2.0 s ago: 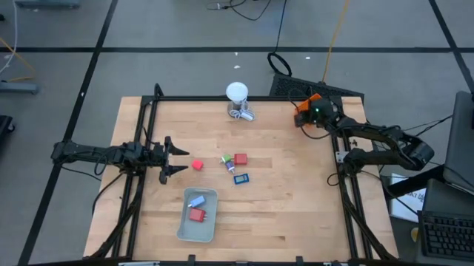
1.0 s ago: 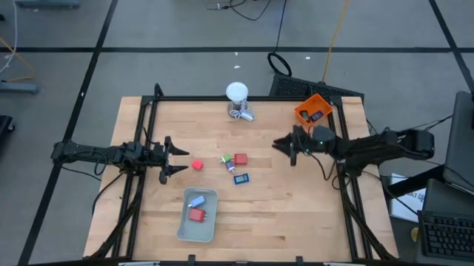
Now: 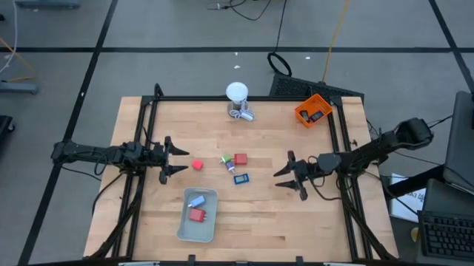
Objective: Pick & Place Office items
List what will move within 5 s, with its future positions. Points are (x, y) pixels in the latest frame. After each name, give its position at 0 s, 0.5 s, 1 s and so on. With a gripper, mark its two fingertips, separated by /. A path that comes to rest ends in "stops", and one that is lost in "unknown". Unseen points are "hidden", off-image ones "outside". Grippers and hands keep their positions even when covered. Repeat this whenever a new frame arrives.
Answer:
robot's right gripper: (275, 182)/(273, 174) (275, 183)/(273, 171) (265, 181)/(265, 168) (245, 184)/(244, 171) (243, 186)/(243, 174) stops

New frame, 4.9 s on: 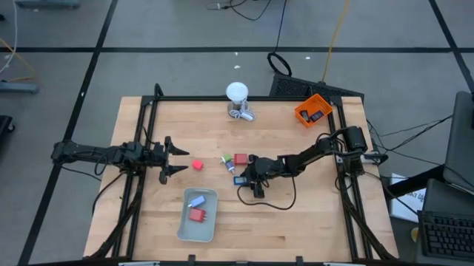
blue eraser: (241, 180) (241, 181) (241, 181) (242, 181) (243, 180) (244, 180) (255, 175) (265, 170) (276, 165) (281, 162) (284, 156)
robot's right gripper: (243, 185)/(242, 176) (243, 184)/(243, 177) (243, 184)/(243, 177) (243, 184)/(243, 177) (243, 184)/(243, 177) (244, 182)/(244, 175) (252, 179)/(251, 172) (264, 172)/(264, 165) (275, 167)/(275, 160) (281, 164)/(281, 158) (283, 162)/(284, 155)

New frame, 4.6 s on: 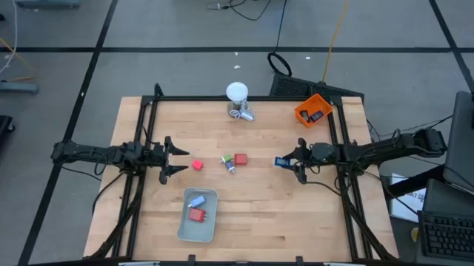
blue eraser: (282, 162) (284, 154) (286, 147) (289, 139) (294, 130) (299, 123) (304, 118) (308, 113) (311, 109) stops
robot's right gripper: (281, 164)/(282, 157) (283, 160)/(284, 153) (284, 149)/(287, 143) (287, 139)/(291, 134) (291, 131)/(296, 127) (296, 123)/(302, 120) (302, 117)/(308, 115) (306, 113)/(313, 112) (309, 109)/(315, 108) (311, 104)/(317, 103) (309, 108)/(315, 107)

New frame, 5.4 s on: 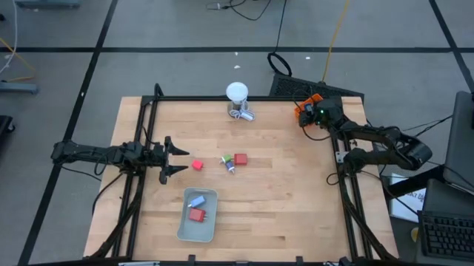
robot's right gripper: (306, 109)/(312, 108) (305, 109)/(312, 108) (305, 109)/(312, 108) (302, 109)/(311, 107) (281, 117)/(287, 113) (267, 143)/(270, 135) (267, 171)/(267, 161) (273, 184)/(270, 174) (287, 179)/(284, 168) (295, 177)/(292, 166) (298, 177)/(295, 166)

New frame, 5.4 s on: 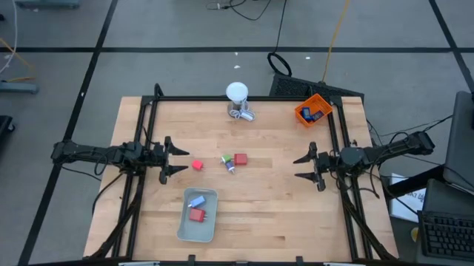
robot's left gripper: (189, 154)/(188, 167) (189, 153)/(188, 166) (186, 143)/(185, 154) (182, 132)/(184, 140) (183, 132)/(186, 138) (197, 147)/(202, 155) (202, 153)/(205, 165) (197, 157)/(199, 169) stops

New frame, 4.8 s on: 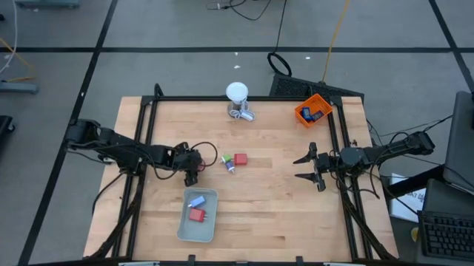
small pink-red cube: (200, 165) (200, 165) (201, 164) (202, 164) (202, 163) (204, 162) (209, 164) (208, 181) (205, 198) (205, 205) (204, 207)
robot's left gripper: (196, 159)/(199, 170) (197, 159)/(200, 169) (198, 161)/(200, 167) (200, 159)/(203, 166) (200, 159)/(203, 166) (204, 158)/(206, 164) (211, 159)/(213, 165) (211, 179)/(211, 186) (206, 197)/(206, 205) (207, 204)/(207, 212) (204, 203)/(204, 211)

